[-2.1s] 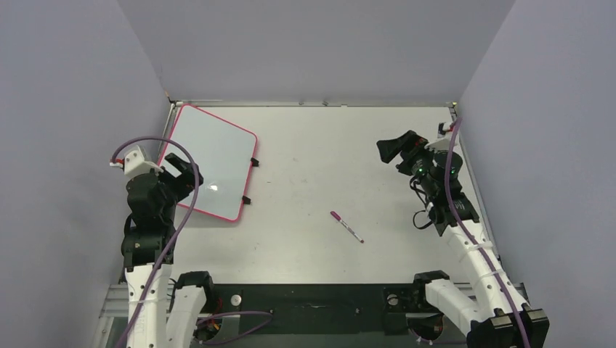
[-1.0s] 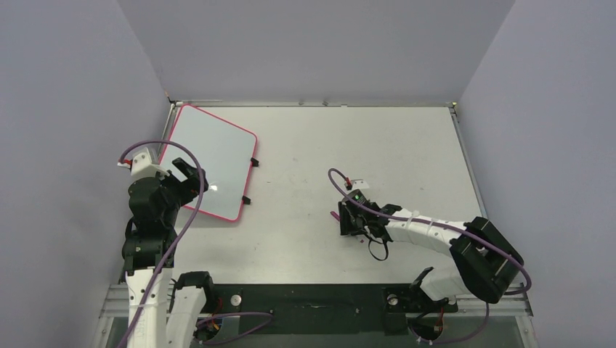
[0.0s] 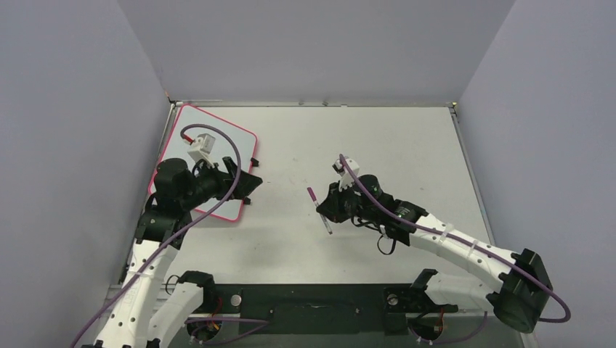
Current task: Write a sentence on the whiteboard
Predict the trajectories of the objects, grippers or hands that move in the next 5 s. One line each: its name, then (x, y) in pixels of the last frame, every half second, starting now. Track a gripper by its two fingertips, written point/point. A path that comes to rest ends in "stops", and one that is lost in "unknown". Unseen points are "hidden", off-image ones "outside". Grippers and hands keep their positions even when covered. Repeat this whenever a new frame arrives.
white marker pen: (321, 211) (315, 210) (315, 211) (316, 211) (312, 205) (313, 184) (315, 161) (317, 152) (319, 154) (319, 155) (319, 163)
magenta marker cap: (312, 193) (304, 191) (303, 192) (302, 193) (299, 190) (295, 171) (293, 153) (293, 147) (294, 148) (294, 150) (298, 160)
robot's left gripper: (242, 178)/(261, 178) (285, 189)/(297, 190) (298, 185)/(308, 186) (305, 186)/(307, 186) (301, 181)/(303, 181) (293, 155)/(294, 154) (289, 136)/(288, 135) (293, 137)/(293, 136) (294, 140)/(293, 138) (294, 143)/(292, 139) (278, 152)/(285, 146)
robot's right gripper: (318, 209)/(320, 208) (311, 207)/(313, 205) (310, 207)/(312, 206) (310, 207)/(311, 206) (306, 202)/(319, 194) (328, 174)/(342, 170) (321, 161)/(329, 159) (312, 149)/(317, 148) (305, 148)/(308, 148) (305, 149)/(306, 148) (313, 158)/(314, 157)

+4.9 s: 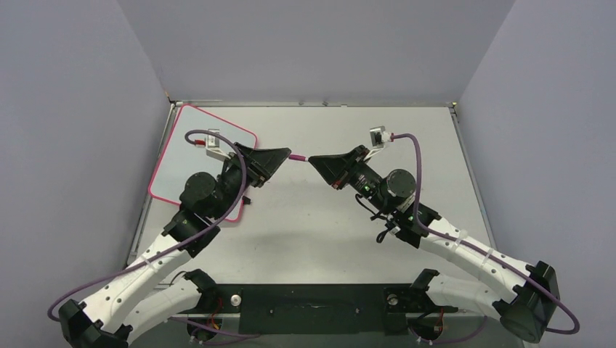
white marker pen: (319, 162) (321, 174) (318, 174) (315, 173) (315, 173) (348, 154) (373, 163) (386, 170) stops
magenta marker cap: (297, 158) (299, 175) (295, 177) (291, 175) (291, 175) (298, 181) (324, 213) (337, 231) (340, 234) stops
robot's left gripper: (282, 155)/(288, 148) (283, 162)/(290, 163) (292, 170)/(292, 174) (294, 172)/(294, 173) (293, 176)/(293, 177) (294, 175)/(294, 175) (331, 205)/(333, 205) (338, 235)/(340, 235) (334, 230)/(342, 232) (321, 219)/(333, 223) (249, 169)/(268, 166)
robot's right gripper: (311, 157)/(313, 156) (317, 172)/(318, 170) (309, 172)/(310, 170) (304, 171)/(305, 169) (304, 171)/(305, 169) (345, 147)/(347, 147) (376, 157)/(379, 157) (378, 166)/(380, 167) stops

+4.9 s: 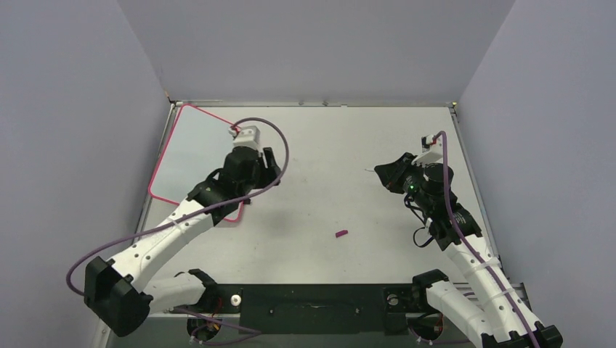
red-framed whiteboard: (207, 164) (207, 164) (207, 164) (207, 164) (207, 164) (207, 163) (211, 163) (226, 158) (256, 152) (286, 151) (284, 151)
white marker pen: (385, 173) (382, 175) (379, 177) (375, 180) (372, 183) (369, 184) (369, 186) stops
robot's left gripper: (261, 171)/(279, 170) (188, 163)/(211, 151) (161, 170)/(181, 152) (159, 168)/(177, 148) (146, 164)/(162, 142) (155, 169)/(168, 148) (180, 161)/(193, 145) (199, 146)/(213, 135) (237, 129)/(250, 125) (276, 121)/(289, 120) (272, 123)/(285, 122)
robot's right gripper: (377, 168)/(379, 168) (374, 171)/(376, 172) (371, 173)/(373, 174) (367, 176)/(370, 177) (363, 179)/(365, 180) (359, 182)/(361, 182) (359, 185)/(362, 185) stops

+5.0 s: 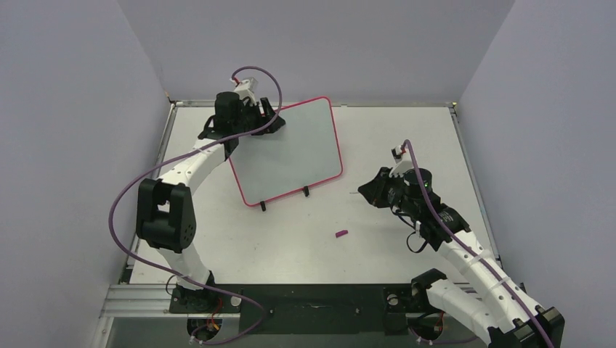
red-framed whiteboard: (284, 151) (274, 155) (267, 158) (265, 156) (263, 157) (265, 168) (266, 178) stops
white marker pen: (369, 190) (365, 191) (362, 191) (360, 191) (354, 187) (342, 181) (298, 185) (265, 184) (258, 192) stops
robot's left gripper: (270, 124)/(284, 123) (260, 132)/(273, 131) (250, 136)/(263, 133) (248, 135)/(260, 132) (244, 133)/(256, 129) (247, 143)/(260, 140) (241, 157)/(255, 151) (241, 165)/(255, 157) stops
robot's right gripper: (359, 189)/(362, 189) (355, 190)/(358, 190) (352, 189)/(355, 189) (349, 190)/(351, 190) (346, 190)/(349, 190) (331, 180)/(333, 180) (278, 191)/(280, 190) (254, 182)/(255, 180) (247, 192)/(249, 190) (244, 186)/(246, 184) (244, 187)/(246, 185)

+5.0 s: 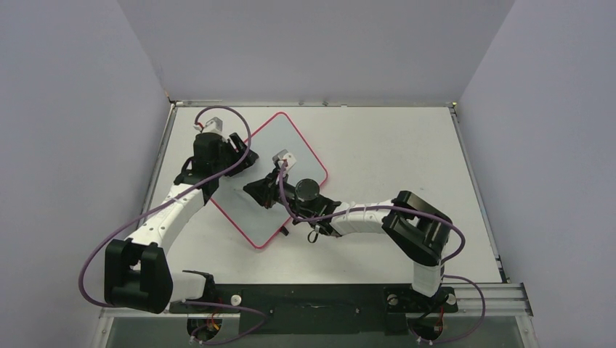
white marker pen: (254, 188) (251, 184) (250, 186) (252, 194) (253, 197) (251, 190) (255, 187) (261, 190) (269, 189) (268, 177) (265, 179)
robot's right gripper: (244, 187)/(246, 185) (242, 182)/(244, 180) (240, 184)/(243, 183) (246, 197)/(248, 196) (244, 194)/(246, 193) (244, 187)/(246, 185) (247, 183)/(249, 182) (254, 188)/(256, 186) (261, 185)/(264, 184) (260, 174)/(263, 173) (257, 176)/(260, 175)

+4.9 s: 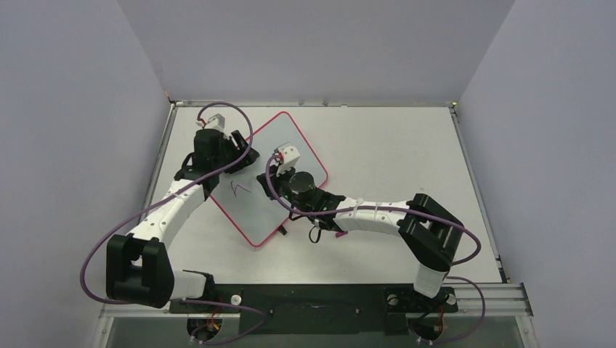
white marker pen: (266, 180) (262, 177) (259, 181) (260, 184) (262, 181) (263, 177) (261, 176) (267, 174) (274, 180) (275, 174) (272, 168)
robot's right gripper: (258, 176)/(261, 175) (254, 174)/(256, 173) (251, 178)/(253, 177) (253, 181)/(255, 180) (256, 178)/(259, 176) (256, 174)/(259, 172) (253, 172)/(256, 171) (259, 172)/(261, 170) (266, 178)/(269, 177) (269, 171)/(272, 169) (264, 163)/(267, 162)

